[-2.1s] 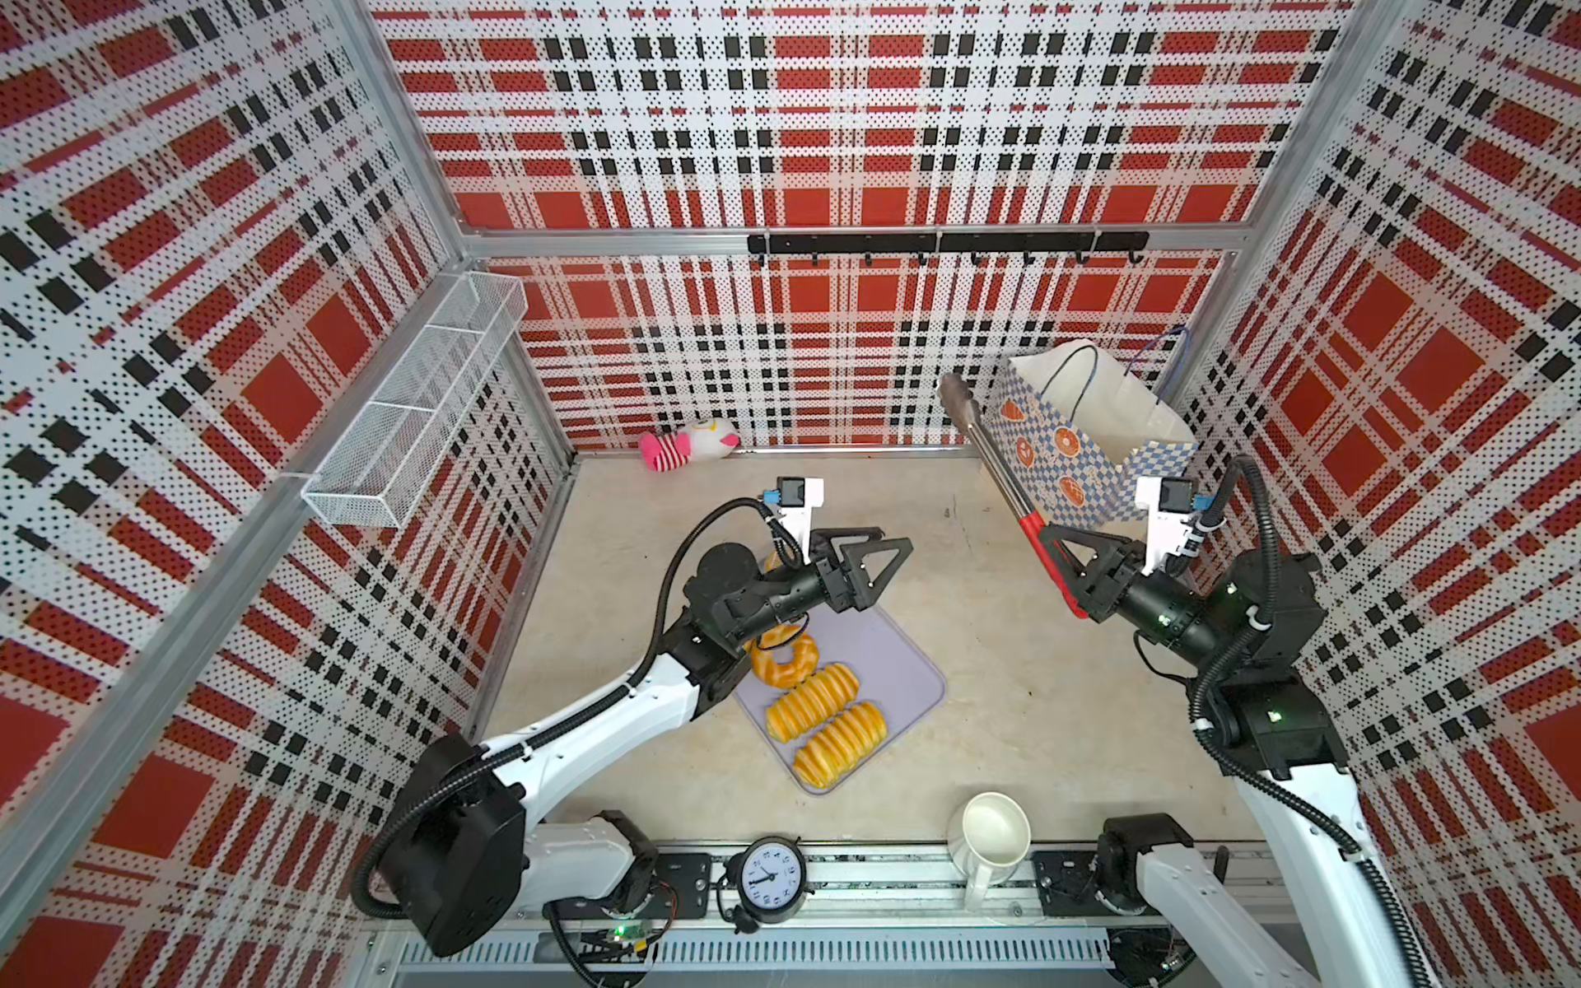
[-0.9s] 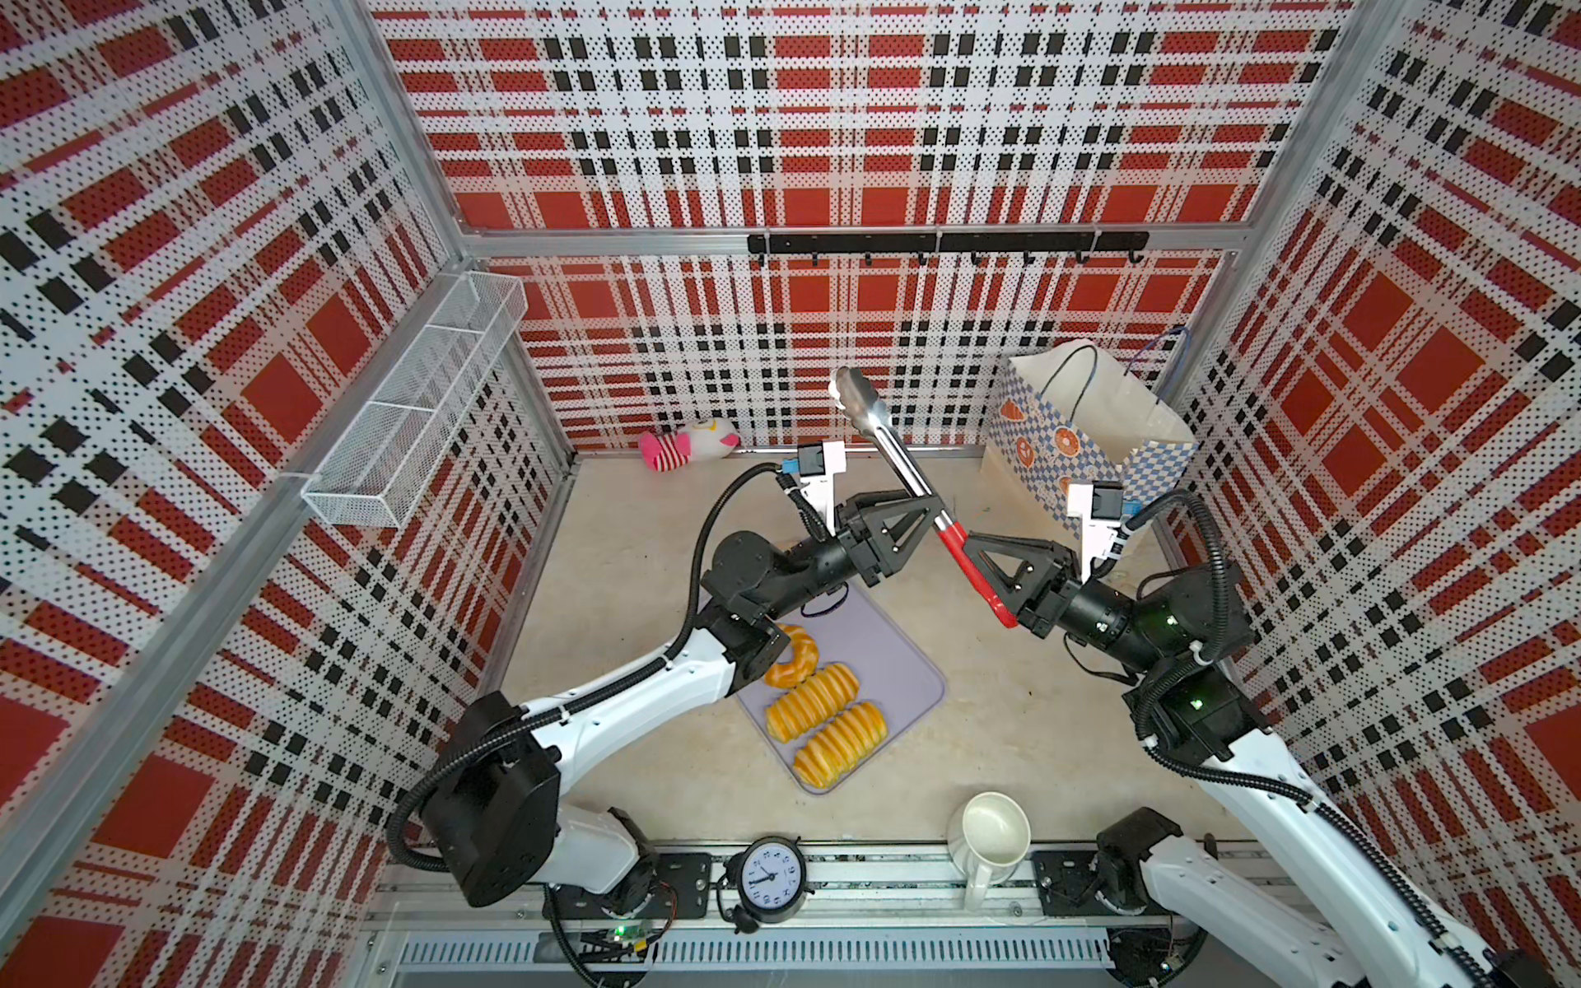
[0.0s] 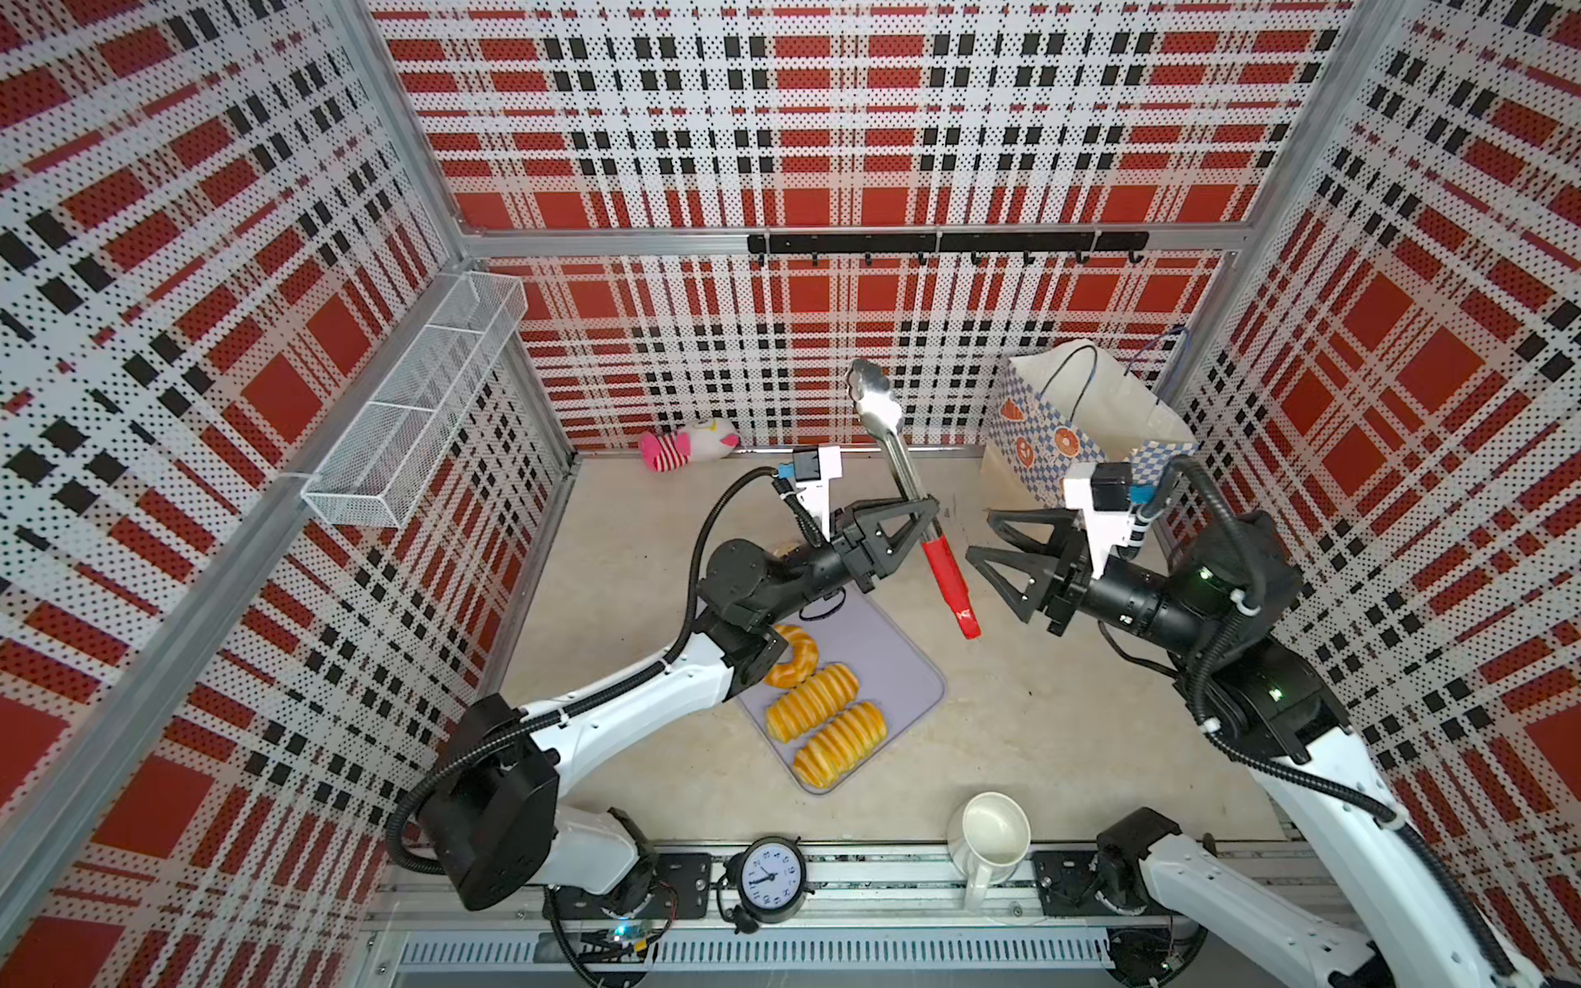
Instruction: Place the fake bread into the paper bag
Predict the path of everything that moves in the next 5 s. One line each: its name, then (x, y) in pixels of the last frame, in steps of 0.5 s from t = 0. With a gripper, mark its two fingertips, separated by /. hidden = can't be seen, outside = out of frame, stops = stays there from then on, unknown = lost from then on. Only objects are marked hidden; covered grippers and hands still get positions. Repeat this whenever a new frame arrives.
metal tongs with red handle: (917, 499) (917, 499) (917, 499) (949, 500) (972, 559) (951, 593) (902, 611) (874, 610) (862, 610) (847, 609) (834, 607)
robot's left gripper: (932, 499)/(935, 505) (932, 501)/(935, 506) (931, 500)/(935, 507) (846, 521)/(875, 531) (734, 566)/(790, 558) (725, 584)/(780, 576) (710, 608)/(762, 597) (709, 612)/(760, 600) stops
robot's right gripper: (965, 552)/(985, 519) (925, 577)/(931, 557) (914, 572)/(915, 567) (961, 556)/(965, 552) (1012, 613)/(1018, 610) (951, 638)/(957, 636) (906, 645)/(916, 645) (875, 644)/(887, 646) (861, 639)/(874, 643) (842, 641)/(855, 646) (831, 639)/(846, 644)

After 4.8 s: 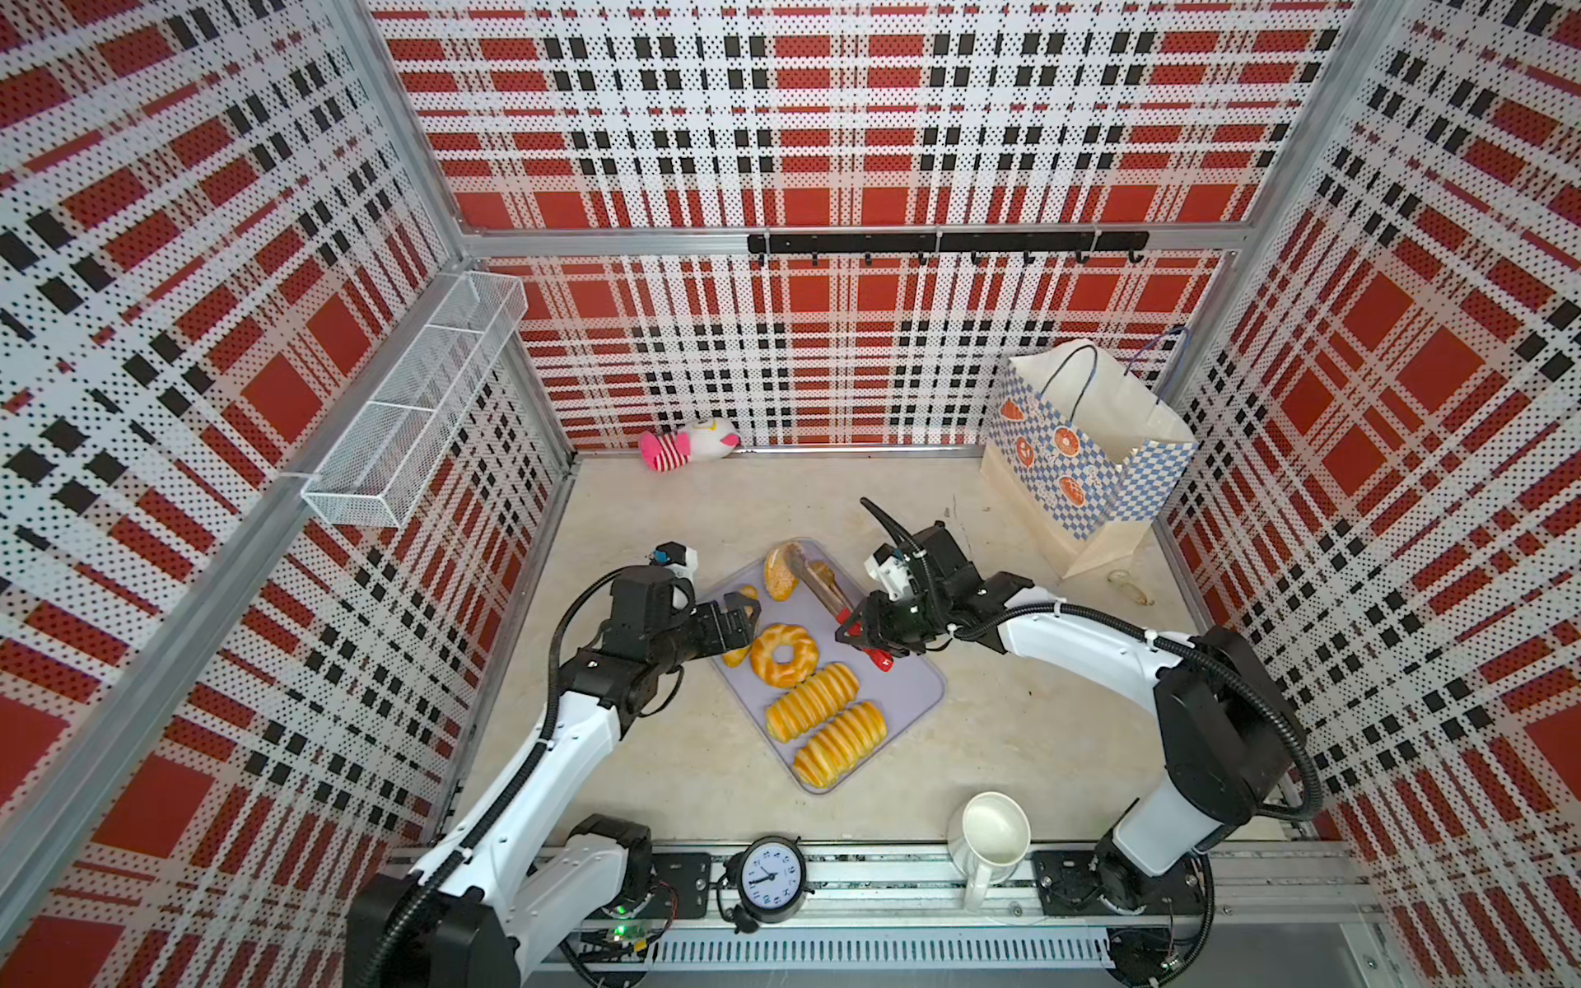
metal tongs with red handle: (837, 608) (829, 606) (847, 584) (919, 524) (1031, 477) (1104, 462) (1140, 464) (1131, 482) (1130, 487) (1107, 500) (959, 579)
oval bread bun: (783, 571) (780, 569) (794, 529) (866, 438) (1003, 362) (1097, 346) (1142, 373) (1119, 415) hidden hidden hidden
robot's left gripper: (706, 621)/(760, 608) (704, 625)/(758, 611) (698, 625)/(752, 609) (765, 591)/(810, 586) (843, 571)/(884, 578) (865, 547)/(902, 558) (857, 542)/(892, 553) (855, 546)/(890, 556) (845, 556)/(879, 563) (800, 563)/(838, 563) (697, 601)/(742, 577)
robot's right gripper: (836, 638)/(851, 643) (822, 634)/(836, 640) (837, 634)/(846, 636) (918, 587)/(926, 584) (1019, 545)/(1031, 543) (1105, 504)/(1118, 506) (1126, 506)/(1137, 509) (1100, 524)/(1118, 530) (1105, 523)/(1124, 529) (1092, 542)/(1107, 544) (956, 627)/(967, 622)

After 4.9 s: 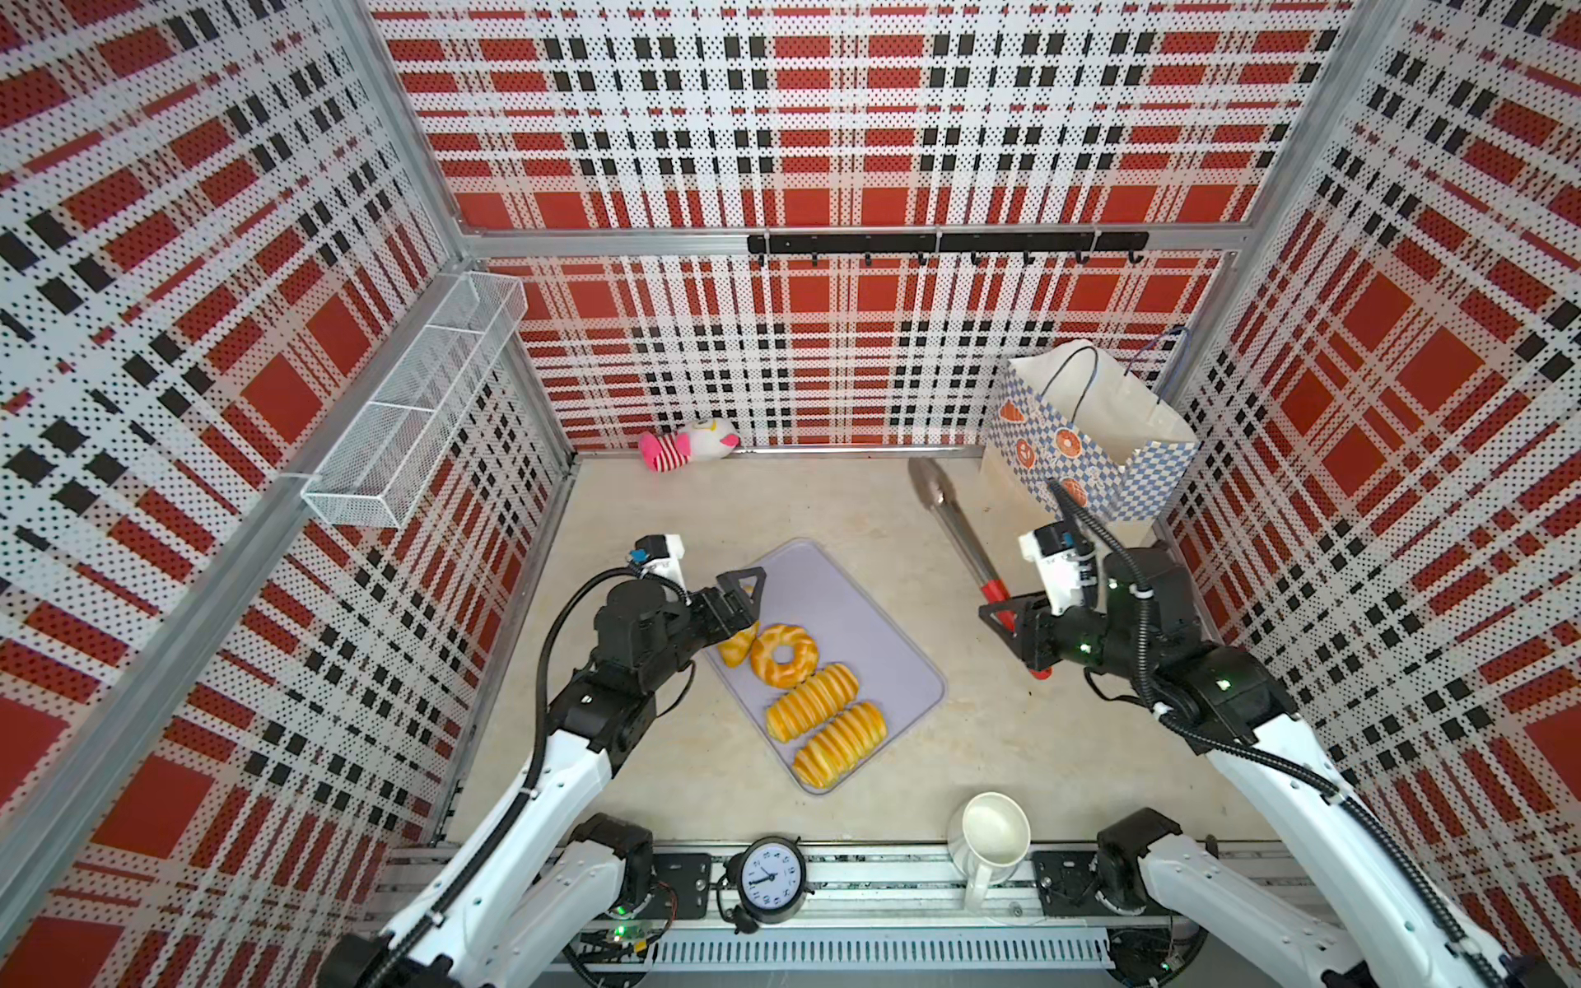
metal tongs with red handle: (978, 563) (896, 634) (889, 659) (868, 664) (861, 659) (864, 649) (862, 655) (863, 656) (864, 657) (898, 617) (981, 539)
ring-shaped bread: (783, 655) (783, 655) (783, 655) (783, 655) (784, 654) (786, 650) (786, 649) (787, 648) (788, 647) (809, 578) (901, 458)
robot's left gripper: (718, 592)/(763, 573) (692, 646)/(738, 616) (711, 675)/(758, 646) (714, 678)/(762, 649) (714, 675)/(762, 647) (714, 673)/(761, 646) (714, 674)/(761, 646) (714, 674)/(761, 646) (713, 674)/(761, 646) (726, 641)/(767, 616) (798, 588)/(836, 578)
robot's right gripper: (981, 611)/(993, 607) (915, 675)/(926, 666) (907, 695)/(918, 686) (887, 693)/(897, 683) (882, 688)/(892, 678) (886, 679)/(898, 667) (882, 684)/(893, 672) (884, 686)/(896, 674) (887, 686)/(895, 678) (903, 654)/(912, 646) (992, 583)/(1003, 579)

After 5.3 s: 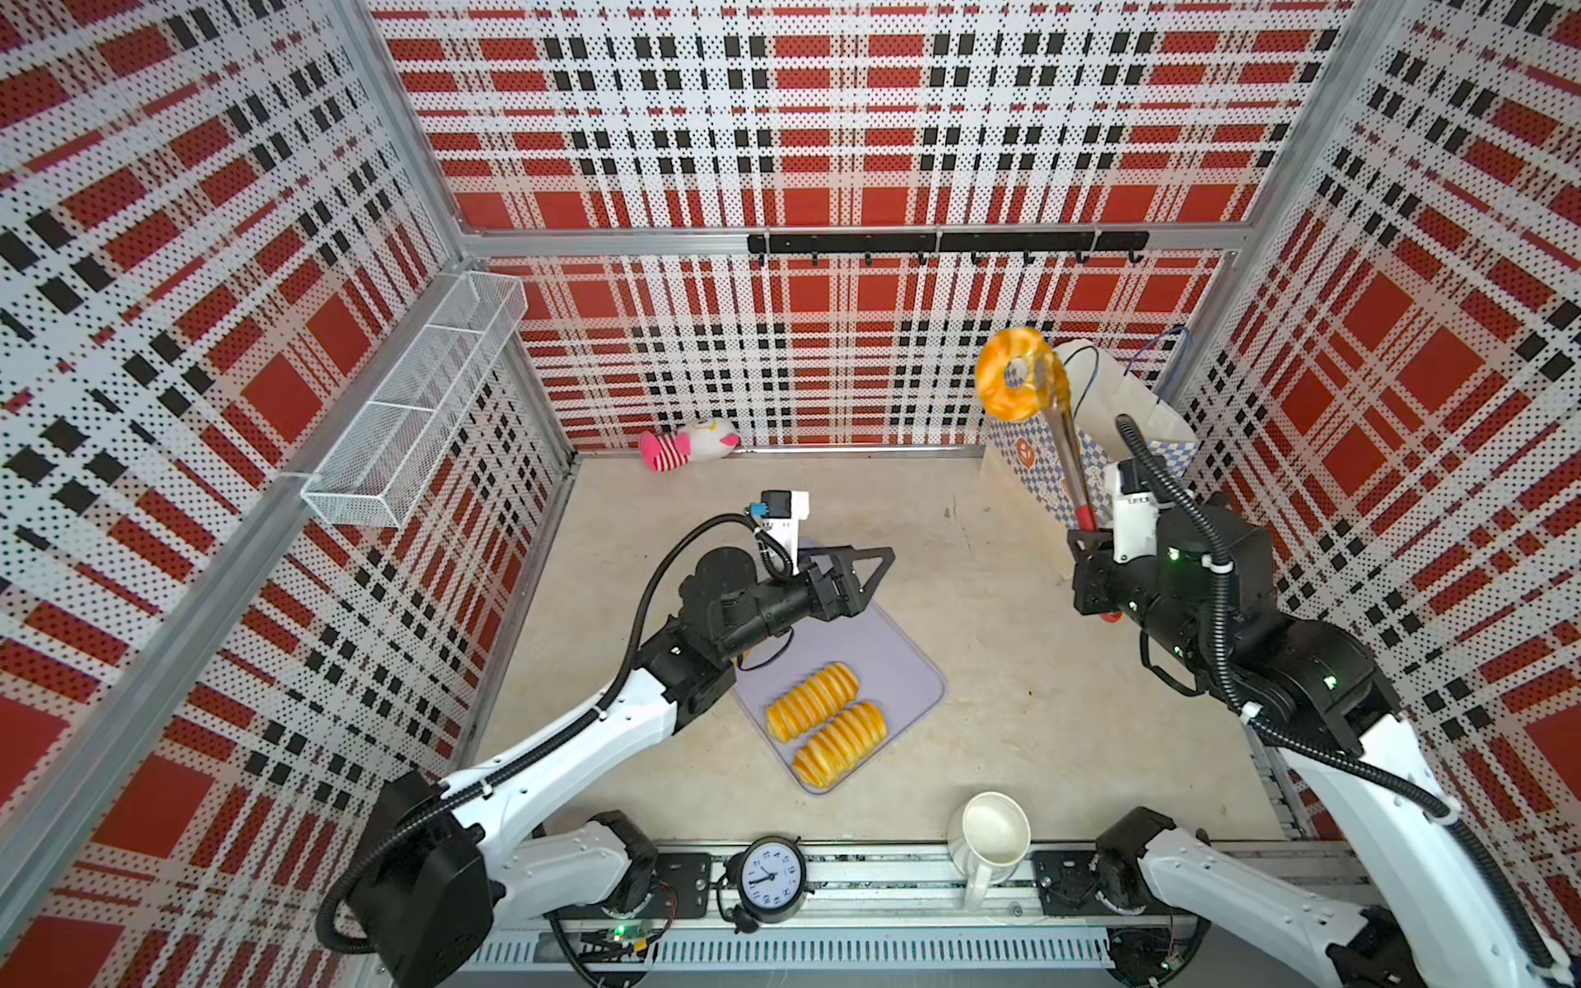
metal tongs with red handle: (1077, 484) (1134, 466) (1139, 476) (1144, 486) (1161, 486) (1086, 515) (975, 576) (925, 615) (938, 622) (946, 639) (934, 682)
ring-shaped bread: (1018, 375) (1094, 346) hidden hidden hidden hidden hidden hidden hidden hidden hidden
robot's left gripper: (851, 550)/(891, 553) (890, 528)/(930, 539) (914, 518)/(952, 530) (917, 519)/(954, 532) (906, 525)/(943, 536) (834, 556)/(874, 563) (753, 611)/(798, 595) (705, 655)/(756, 629) (725, 656)/(779, 641) (708, 669)/(765, 654) (723, 676)/(778, 669)
robot's right gripper: (1073, 534)/(1086, 533) (1147, 499)/(1159, 501) (1145, 510)/(1156, 513) (1133, 529)/(1151, 534) (1139, 524)/(1160, 529) (1092, 552)/(1107, 552) (950, 636)/(963, 630) (925, 666)/(938, 661) (949, 659)/(961, 648) (1001, 682)/(1007, 661) (1000, 699)/(996, 679)

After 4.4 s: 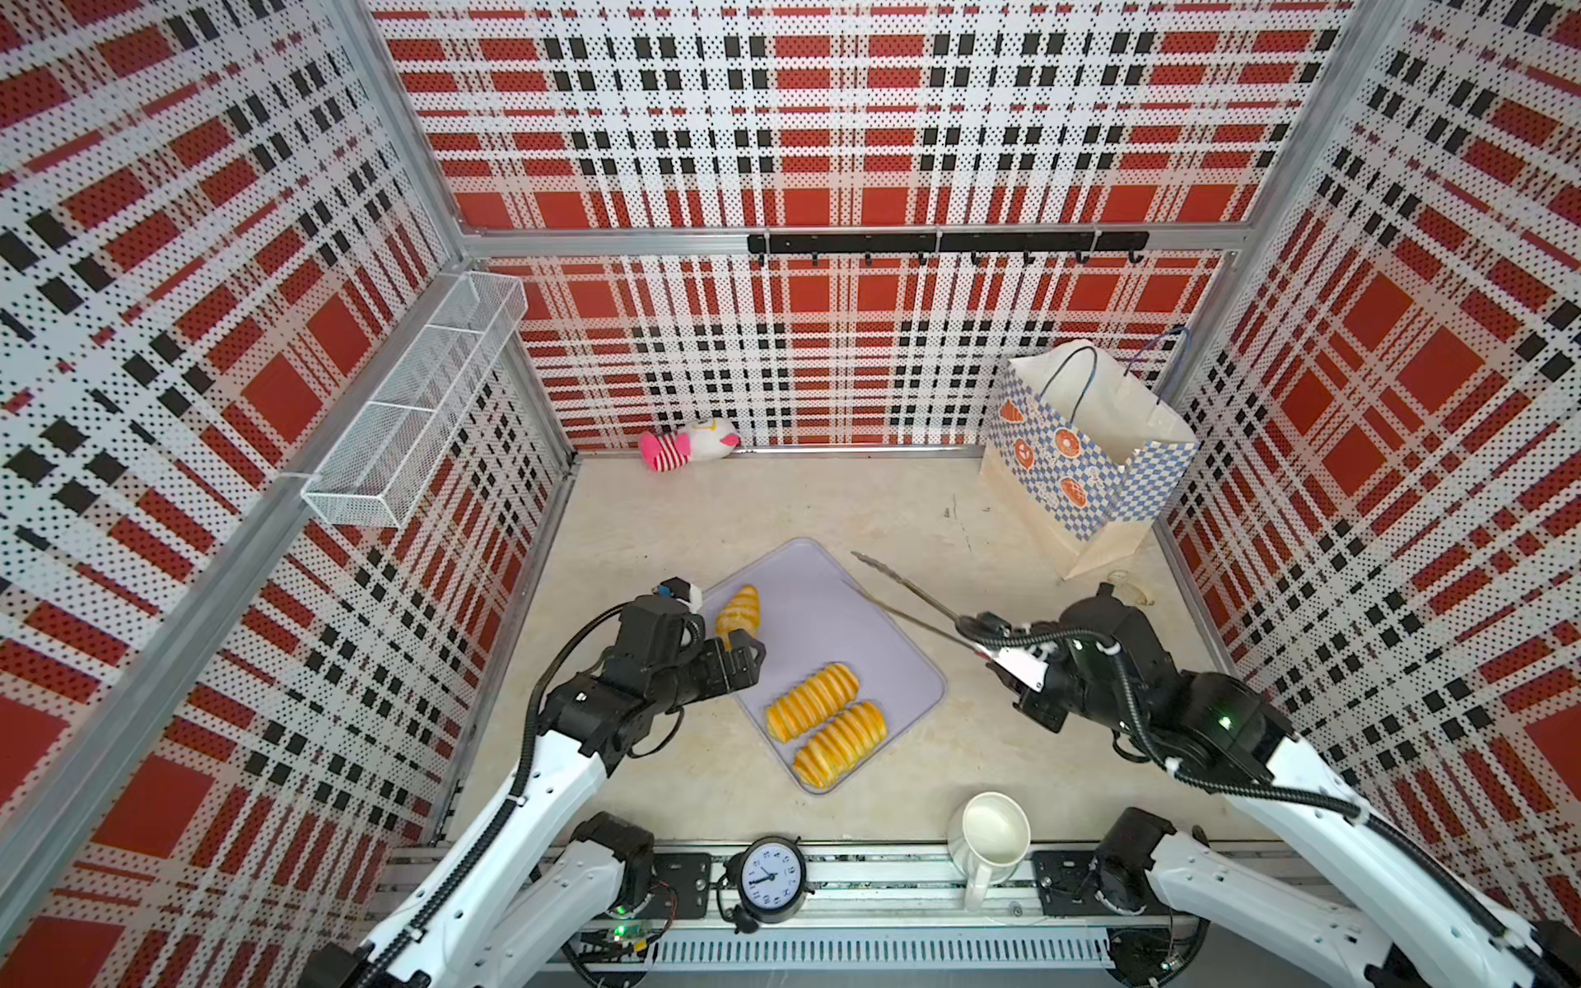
metal tongs with red handle: (949, 627) (937, 671) (926, 714) (923, 716) (920, 718) (915, 718) (910, 714) (942, 671) (979, 572) (1037, 506) (1102, 483)
ridged bread loaf: (840, 743) (840, 743) (840, 743) (840, 743) (840, 743) (838, 743) (835, 740) (842, 673) (899, 513) (990, 388) (1078, 351)
robot's left gripper: (708, 667)/(764, 651) (721, 674)/(776, 665) (726, 671)/(780, 666) (742, 677)/(793, 673) (756, 688)/(805, 684) (756, 687)/(805, 684) (755, 687)/(804, 683) (763, 649)/(809, 643) (766, 593)/(806, 595) (800, 575)/(837, 579) (831, 565)/(869, 575)
robot's right gripper: (989, 666)/(997, 649) (1005, 696)/(1003, 676) (995, 700)/(988, 679) (995, 700)/(987, 678) (996, 699)/(986, 678) (989, 697)/(979, 675) (984, 690)/(978, 678) (1015, 671)/(1014, 660) (1019, 604)/(1027, 595) (1047, 556)/(1059, 553) (1097, 530)/(1110, 530)

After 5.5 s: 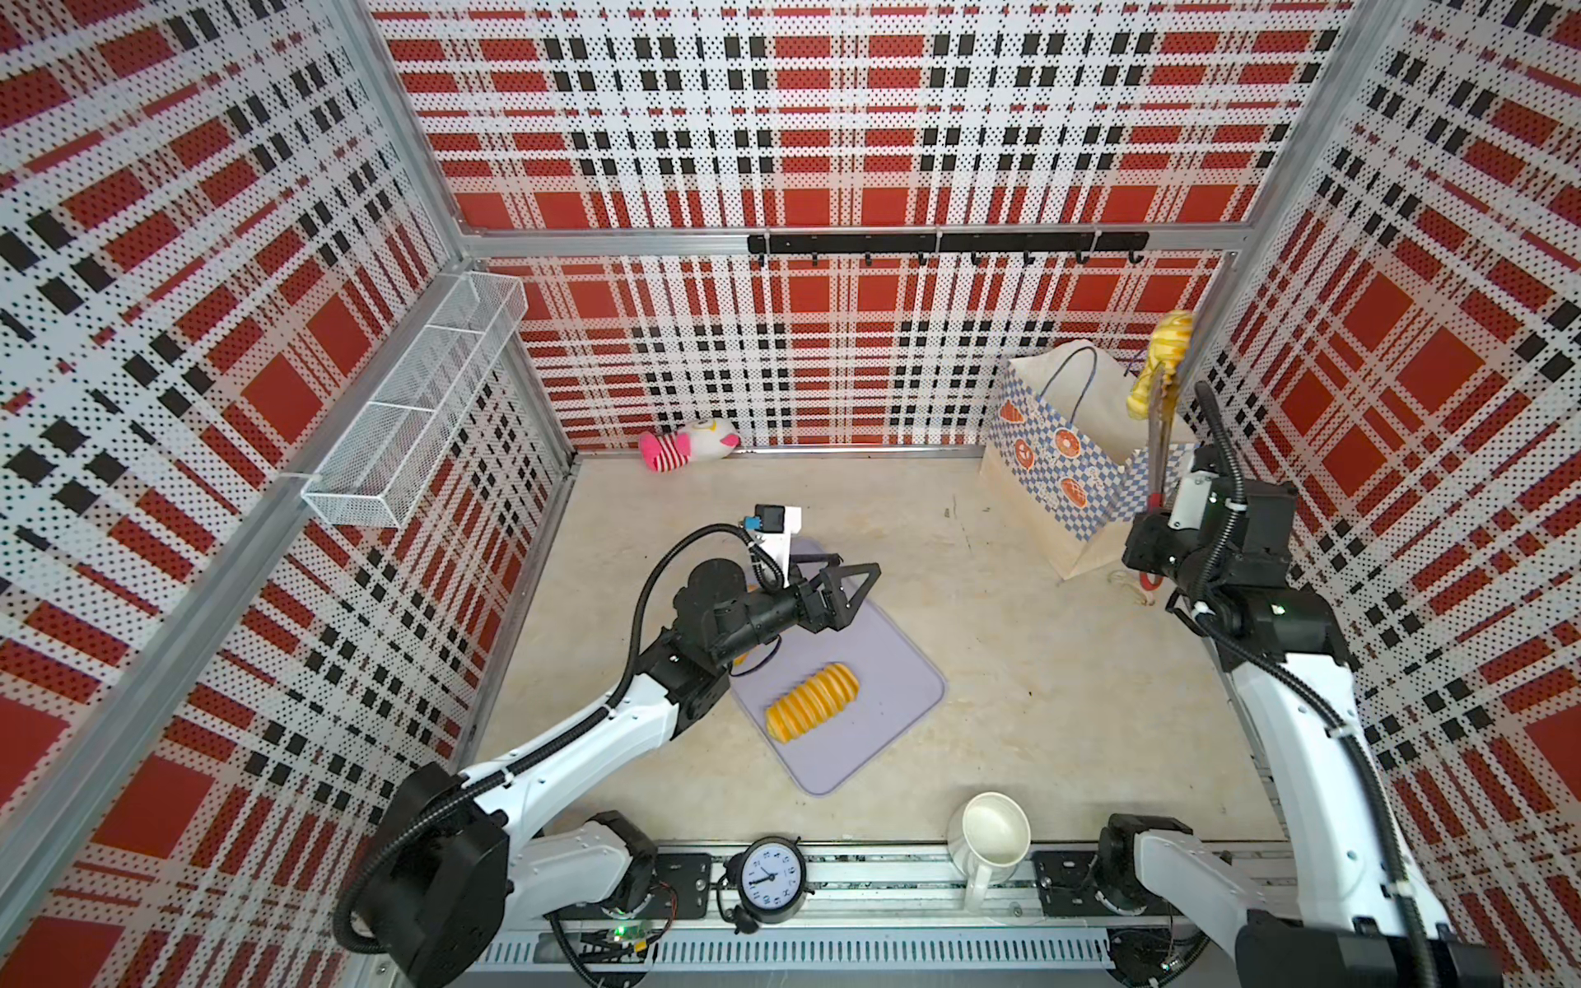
metal tongs with red handle: (1159, 482) (1117, 482) (1132, 486) (1140, 484) (1112, 499) (956, 598) (911, 667) (901, 696) (896, 701) (888, 697) (886, 684)
ridged bread loaf: (1159, 363) (1107, 390) (1116, 388) hidden hidden hidden hidden hidden hidden hidden hidden
robot's left gripper: (840, 559)/(879, 571) (846, 562)/(885, 573) (849, 559)/(887, 571) (843, 557)/(879, 570) (784, 568)/(821, 565) (734, 612)/(777, 598) (718, 654)/(763, 635) (719, 665)/(765, 647) (717, 673)/(763, 656) stops
robot's right gripper: (1137, 518)/(1148, 520) (1104, 519)/(1117, 522) (1114, 521)/(1134, 525) (1118, 516)/(1138, 521) (1107, 548)/(1127, 546) (982, 641)/(995, 621) (970, 683)/(971, 661) (963, 703)/(959, 678) (961, 707)/(956, 683) (956, 694)/(951, 669) (953, 689)/(949, 673)

